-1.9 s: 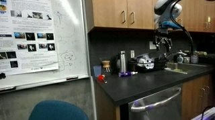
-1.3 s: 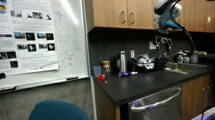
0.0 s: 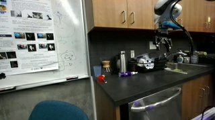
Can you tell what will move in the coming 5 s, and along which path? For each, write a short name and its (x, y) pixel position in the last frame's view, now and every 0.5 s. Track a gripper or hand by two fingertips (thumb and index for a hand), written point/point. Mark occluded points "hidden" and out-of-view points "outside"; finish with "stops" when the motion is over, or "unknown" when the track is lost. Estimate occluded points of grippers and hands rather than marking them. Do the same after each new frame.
purple pump bottle: (127, 74) (127, 74) (127, 74) (127, 74) (127, 74) (127, 74) (127, 74) (127, 74) (127, 74) (127, 74) (135, 71)
hand with black sleeve: outside outside outside outside outside outside outside outside (182, 69)/(178, 67) (150, 71)/(148, 69) (138, 64)/(136, 63)
gripper: (168, 52)/(159, 51) (168, 52)/(159, 51) (168, 53)/(158, 51) (168, 53)/(159, 52) (165, 53)/(155, 51) (160, 53)/(151, 51) (156, 54)/(146, 53) (153, 55)/(143, 55) (154, 57)/(144, 56) (152, 57)/(143, 57) (149, 58)/(140, 58)

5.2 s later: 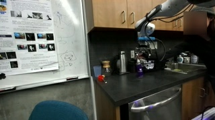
hand with floral sleeve on the left: outside outside outside (173, 60)/(169, 60) (174, 60)/(170, 60) (174, 60)/(170, 60) (174, 60)/(170, 60) (174, 60)/(170, 60) (175, 60)/(171, 60) (175, 60)/(171, 60) (178, 55)/(174, 55)
hand with floral sleeve on the right: outside outside outside (188, 53)/(187, 55) (190, 53)/(189, 55) (190, 53)/(189, 55) (191, 52)/(190, 55) (191, 52)/(190, 55) (190, 52)/(189, 54) (190, 52)/(189, 54) (193, 52)/(192, 55)

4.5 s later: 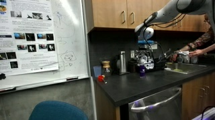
white mug: (185, 54) (188, 54) (195, 50) (209, 42) hidden hidden hidden hidden hidden hidden hidden
hand with floral sleeve on the left: (175, 60)/(171, 60) (179, 55)/(174, 54) (181, 51)/(177, 51) outside outside outside outside outside outside outside outside
hand with floral sleeve on the right: (190, 52)/(189, 54) (193, 52)/(192, 55) (195, 52)/(194, 55) outside outside outside outside outside outside outside outside

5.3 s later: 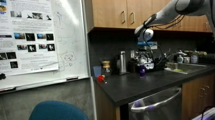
purple pump bottle: (142, 69) (142, 69) (141, 69) (141, 69) (140, 69) (140, 69) (140, 69) (143, 69) (146, 69) (150, 69) (153, 70)
gripper: (147, 62)/(138, 61) (147, 62)/(138, 62) (146, 61)/(137, 61) (144, 63)/(139, 62) (142, 62)/(139, 62) (142, 62)/(139, 62) (142, 62)/(140, 62) (145, 62)/(142, 62) (149, 63)/(146, 62) (153, 63)/(150, 62) (156, 63)/(153, 62)

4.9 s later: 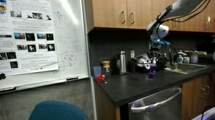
gripper: (155, 63)/(152, 63) (159, 51)/(152, 49) (160, 47)/(151, 45) (160, 47)/(151, 45) (160, 47)/(151, 45) (160, 47)/(151, 45) (160, 47)/(151, 45) (160, 47)/(151, 45) (159, 48)/(150, 46) (155, 48)/(147, 48) (156, 48)/(147, 49)

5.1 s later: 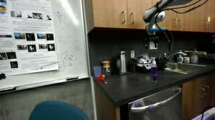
white mug: hidden hidden hidden hidden (214, 58) (214, 58) (214, 56) (208, 51) (186, 62) (179, 63) (190, 58)
hand with floral sleeve on the right: outside outside outside outside outside outside outside outside (188, 59)/(187, 58) (182, 60)/(183, 61) (192, 55)/(192, 57)
gripper: (156, 48)/(147, 49) (156, 48)/(147, 49) (156, 49)/(147, 50) (158, 51)/(150, 51) (164, 57)/(155, 58) (164, 58)/(156, 58) (164, 58)/(156, 58) (165, 58)/(156, 59) (165, 60)/(156, 61) (165, 60)/(156, 61) (167, 56)/(158, 57)

